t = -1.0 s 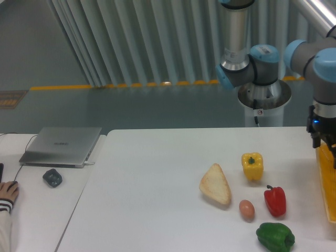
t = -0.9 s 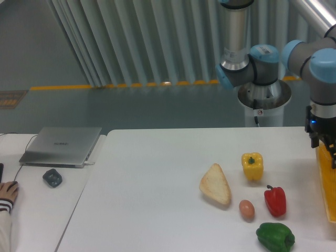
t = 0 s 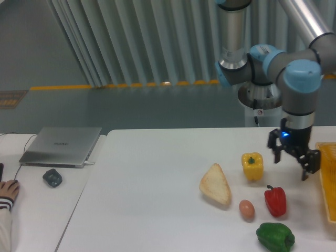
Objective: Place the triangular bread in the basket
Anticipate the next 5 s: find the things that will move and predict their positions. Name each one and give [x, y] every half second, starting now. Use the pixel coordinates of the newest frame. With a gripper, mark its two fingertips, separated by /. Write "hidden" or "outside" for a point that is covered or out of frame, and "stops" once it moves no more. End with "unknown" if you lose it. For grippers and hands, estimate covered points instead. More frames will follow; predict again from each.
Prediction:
triangular bread: [216, 186] [216, 186] [216, 186] [216, 186] [216, 186] [216, 187] [214, 181] [228, 176] [255, 172] [281, 169] [318, 163]
gripper: [307, 177]/[281, 162] [262, 179]/[234, 170] [228, 172]/[203, 166] [221, 174]/[198, 167] [231, 178]/[208, 171] [229, 179]/[206, 172] [220, 172]/[219, 171] [218, 162]/[218, 162] [243, 157]/[242, 156] [288, 162]/[287, 161] [335, 156]/[333, 155]

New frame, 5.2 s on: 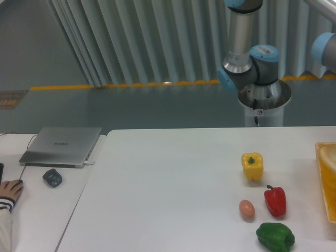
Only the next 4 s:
gripper: outside outside outside outside outside/[331, 146] [320, 171]/[301, 152] [307, 175]/[288, 155] [296, 181]/[279, 161] [283, 186]/[269, 165]

